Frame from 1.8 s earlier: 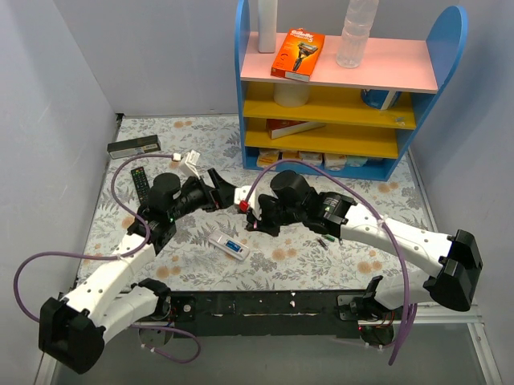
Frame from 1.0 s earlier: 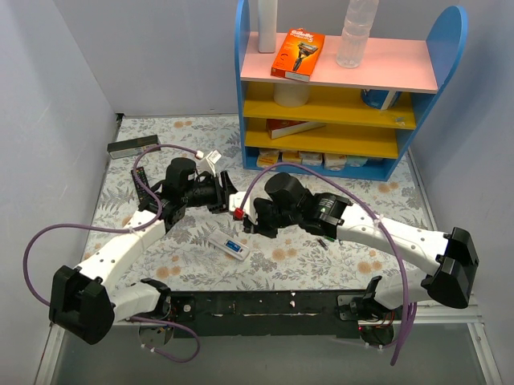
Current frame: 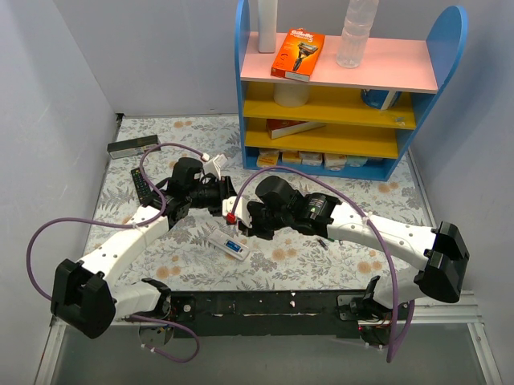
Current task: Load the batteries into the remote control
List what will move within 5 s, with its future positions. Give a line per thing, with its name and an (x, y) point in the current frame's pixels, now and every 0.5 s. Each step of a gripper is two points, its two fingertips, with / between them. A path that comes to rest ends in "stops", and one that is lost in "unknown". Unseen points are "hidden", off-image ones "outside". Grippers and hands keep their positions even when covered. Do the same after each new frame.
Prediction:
white battery cover: hidden (237, 227) (243, 220) hidden hidden hidden hidden hidden hidden (250, 184) (246, 186)
robot's left gripper: (246, 212)/(250, 211) (247, 213)/(248, 213) (246, 209)/(246, 209) (250, 201)/(250, 202) (254, 196)/(254, 197) (244, 182)/(253, 191) (236, 183)/(247, 177) (242, 185)/(251, 176) (246, 185)/(250, 180) (247, 182)/(248, 181) (238, 181)/(239, 181)
robot's right gripper: (243, 232)/(243, 232) (244, 231)/(244, 231) (247, 227)/(251, 213) (257, 219)/(257, 206) (250, 214)/(250, 207) (247, 201)/(247, 201) (252, 194)/(252, 194) (252, 189)/(252, 189) (256, 183)/(256, 183) (255, 184)/(259, 179) (243, 203)/(254, 183)

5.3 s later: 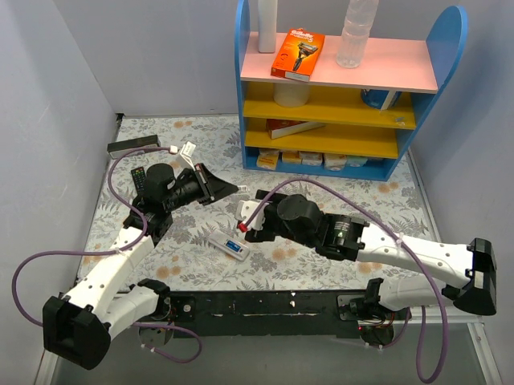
robot's left gripper: (237, 187)/(238, 187) (244, 204)/(245, 204) (245, 207)/(245, 208) (243, 206)/(246, 207) (201, 202)/(219, 195) (180, 236)/(198, 221) (170, 240)/(182, 221) (167, 241)/(178, 220) (169, 239)/(179, 220) stops
robot's right gripper: (251, 221)/(257, 197) (252, 225)/(255, 203) (248, 221)/(250, 207) (247, 219)/(248, 211) (248, 236)/(250, 230) (240, 243)/(244, 238) (236, 247)/(239, 242) stops

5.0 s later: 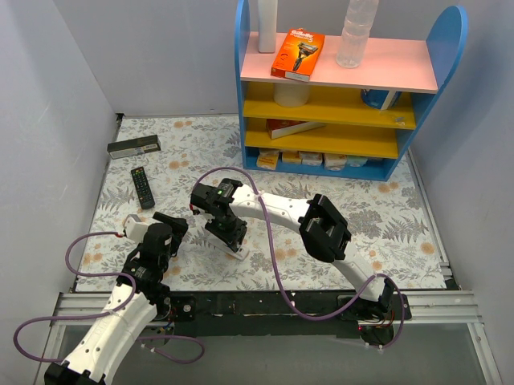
robot's left gripper: (171, 238)/(182, 219) (172, 238)/(183, 219) (172, 239)/(183, 219) (172, 239)/(184, 220) (178, 234)/(191, 217) (211, 216)/(221, 209) (223, 212)/(227, 210) (226, 208)/(226, 208) (223, 208)/(223, 207) stops
robot's right gripper: (234, 250)/(238, 245) (233, 249)/(237, 244) (234, 248)/(238, 243) (230, 243)/(233, 238) (234, 239)/(238, 235) (235, 221)/(239, 216) (232, 219)/(235, 213) (231, 225)/(235, 219) (240, 225)/(246, 214) (236, 224)/(243, 210) (233, 223)/(238, 213)

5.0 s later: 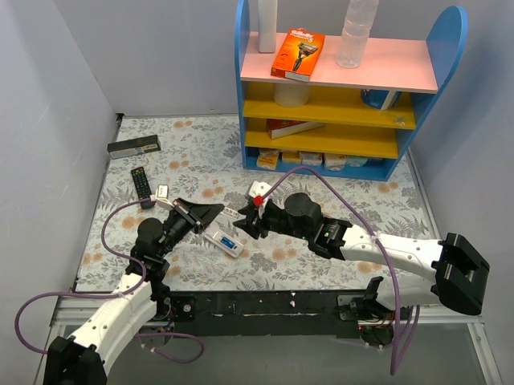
white remote control: (224, 242) (224, 242) (224, 242) (224, 242) (224, 242) (224, 242) (227, 243) (235, 245) stops
white battery cover: (230, 213) (230, 213) (230, 213) (230, 213) (243, 214) (253, 216) (257, 220) (252, 224) hidden hidden hidden
robot's left gripper: (223, 205)/(223, 204) (223, 205)/(223, 205) (223, 205)/(223, 205) (223, 205)/(223, 204) (213, 206)/(221, 194) (204, 221)/(222, 211) (207, 232)/(226, 222) (215, 234)/(232, 222) (192, 225)/(208, 210) (177, 228)/(193, 211) (177, 230)/(194, 212)
robot's right gripper: (233, 222)/(237, 212) (231, 220)/(235, 212) (232, 218)/(236, 210) (232, 219)/(235, 213) (243, 222)/(246, 216) (260, 223)/(264, 218) (263, 226)/(267, 220) (256, 228)/(259, 223) (247, 242)/(250, 236) (241, 247)/(245, 242) (240, 245)/(244, 240)

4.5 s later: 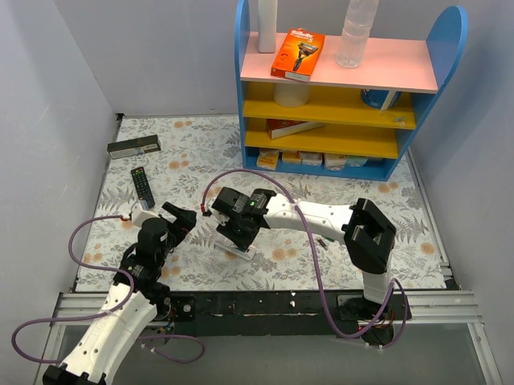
robot's left gripper: (177, 229)/(193, 211) (177, 230)/(194, 212) (177, 230)/(194, 212) (177, 230)/(194, 212) (177, 230)/(195, 212) (178, 230)/(195, 212) (180, 230)/(197, 213) (196, 231)/(212, 219) (204, 236)/(221, 225) (210, 236)/(224, 228) (212, 237)/(225, 229)
robot's right gripper: (241, 247)/(245, 242) (240, 245)/(244, 240) (242, 248)/(245, 242) (240, 247)/(243, 242) (241, 249)/(244, 243) (239, 251)/(245, 243) (239, 247)/(244, 239) (255, 250)/(255, 250) (249, 248)/(249, 248) (248, 249)/(248, 249) (243, 245)/(243, 245)

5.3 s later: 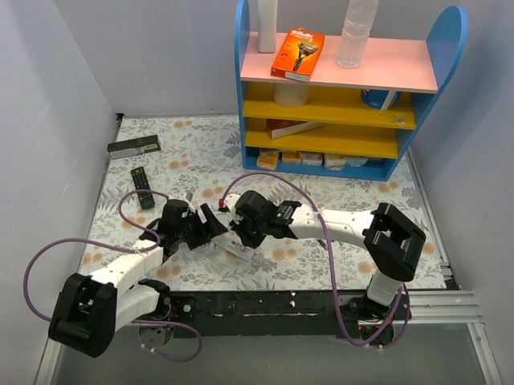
robot's left gripper: (210, 238)/(226, 229) (207, 240)/(227, 230) (202, 236)/(223, 225) (195, 231)/(214, 217) (184, 229)/(202, 213) (184, 232)/(202, 215) (185, 232)/(203, 215) (189, 233)/(208, 217) stops
robot's right gripper: (243, 243)/(244, 242) (240, 242)/(245, 236) (241, 245)/(248, 237) (232, 242)/(240, 233) (231, 246)/(238, 237) (231, 240)/(232, 240) (237, 237)/(237, 237) (236, 242)/(242, 235) (233, 244)/(239, 237) (235, 242)/(238, 238) (233, 229)/(233, 229)

